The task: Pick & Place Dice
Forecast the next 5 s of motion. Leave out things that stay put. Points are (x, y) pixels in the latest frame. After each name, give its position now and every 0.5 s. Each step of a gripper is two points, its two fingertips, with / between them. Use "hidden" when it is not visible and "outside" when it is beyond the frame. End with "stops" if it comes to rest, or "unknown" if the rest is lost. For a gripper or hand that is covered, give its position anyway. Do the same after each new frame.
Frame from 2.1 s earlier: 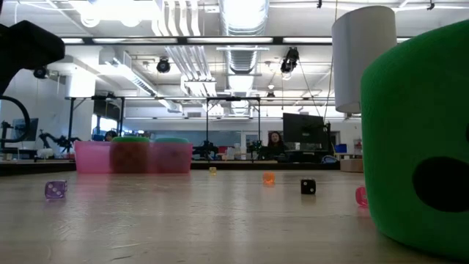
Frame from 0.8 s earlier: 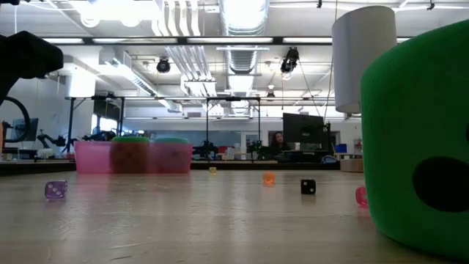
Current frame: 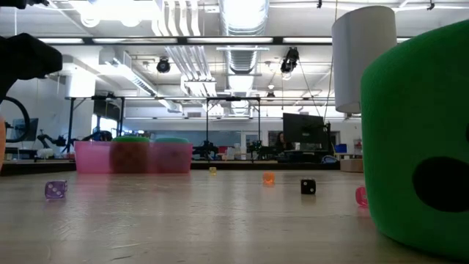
large orange foam die: (2, 142) (15, 121) (55, 92) (115, 90) (137, 95) (132, 105) (133, 119) (135, 129) (135, 131) (135, 133) (137, 134)
robot's left gripper: outside outside (79, 86)/(51, 45) (126, 86)/(125, 55) (137, 95)/(144, 79) (119, 99)/(131, 95) (124, 114)/(136, 114) (128, 120)/(136, 123) (129, 122)/(134, 124) (131, 126)/(133, 127) (133, 125)/(136, 128)

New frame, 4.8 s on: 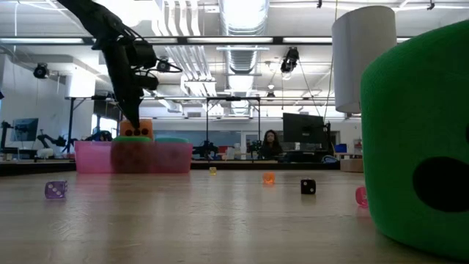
robot's right gripper: outside outside outside outside outside outside outside/(211, 4) outside/(193, 18) outside/(189, 14) outside/(186, 10) (192, 13)/(194, 20)

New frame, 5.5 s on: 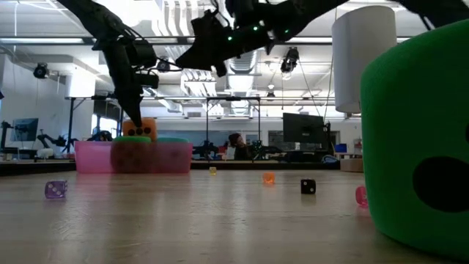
large orange foam die: (139, 133) (141, 133) (141, 133) (142, 133) (142, 133) (143, 133) (142, 133) (141, 132) (138, 134) (126, 147) (109, 152)
robot's left gripper: (138, 125)/(139, 126) (139, 126)/(140, 126) (140, 126)/(140, 125) (140, 126)/(140, 125) (141, 126)/(141, 123) (141, 126)/(140, 123) (142, 125)/(142, 122) (141, 124)/(141, 121) (144, 121)/(143, 117) (146, 120)/(145, 116) (140, 108)/(140, 106)
robot's right gripper: (176, 62)/(178, 64) (163, 89)/(164, 89) (158, 100)/(159, 100) (157, 105)/(158, 106) (150, 111)/(151, 111) (148, 107)/(149, 107) (150, 114)/(151, 114) (147, 102)/(148, 102) (148, 109)/(149, 109) (150, 113)/(151, 113) (154, 93)/(155, 93)

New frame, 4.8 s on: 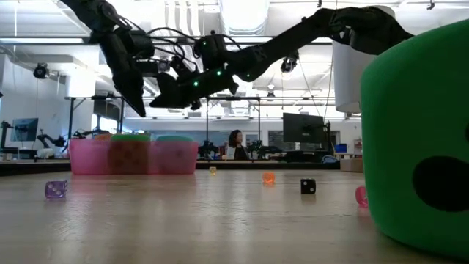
large green foam die: (429, 138) (429, 138) (429, 138) (429, 138) (429, 138) (429, 138) (429, 138) (407, 139) (354, 144) (328, 145) (320, 145)
robot's left gripper: (143, 117)/(142, 114) (136, 96)/(135, 94) (134, 83)/(134, 81) (144, 73)/(138, 67) (148, 69)/(138, 62) stops
robot's right gripper: (150, 102)/(151, 102) (165, 76)/(166, 76) (200, 29)/(200, 29) outside outside outside outside outside outside/(467, 146) (331, 160)/(330, 161) (334, 125)/(333, 127)

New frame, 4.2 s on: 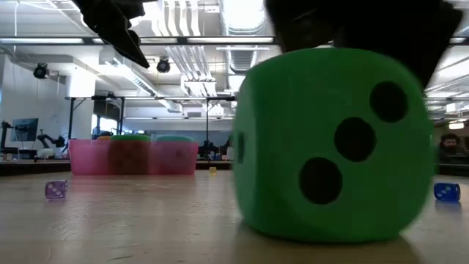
large green foam die: (333, 145) (325, 145) (316, 145) (307, 146) (283, 146) (225, 149) (185, 152) (177, 152) stops
robot's left gripper: (148, 68)/(140, 60) (147, 69)/(139, 60) (147, 69)/(139, 61) (147, 69)/(140, 60) (146, 69)/(140, 60) (144, 71)/(137, 61) (135, 73)/(126, 64) (129, 62)/(118, 53) stops
robot's right gripper: (391, 158)/(390, 159) (311, 159)/(310, 160) (370, 63)/(369, 66) outside (355, 141)/(352, 143) (275, 152)/(274, 153) (222, 151)/(223, 151) (215, 118)/(216, 119) (211, 81)/(211, 83) (176, 111)/(177, 112) (186, 135)/(186, 136)

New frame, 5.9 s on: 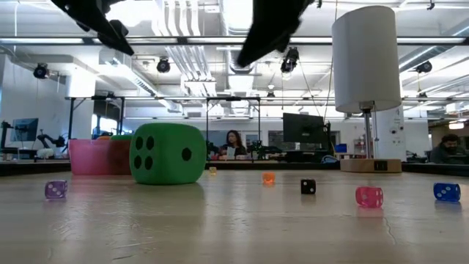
robot's left gripper: (132, 55)/(116, 40) (150, 45)/(123, 25) (171, 56)/(138, 34) (187, 85)/(158, 74) (183, 96)/(151, 81) (183, 98)/(152, 83) (184, 98)/(152, 83) (186, 102)/(151, 88) (188, 123)/(151, 115) (190, 129)/(152, 123) (191, 124)/(153, 120)
robot's right gripper: (240, 65)/(240, 66) (295, 30)/(295, 31) (311, 26)/(310, 27) stops

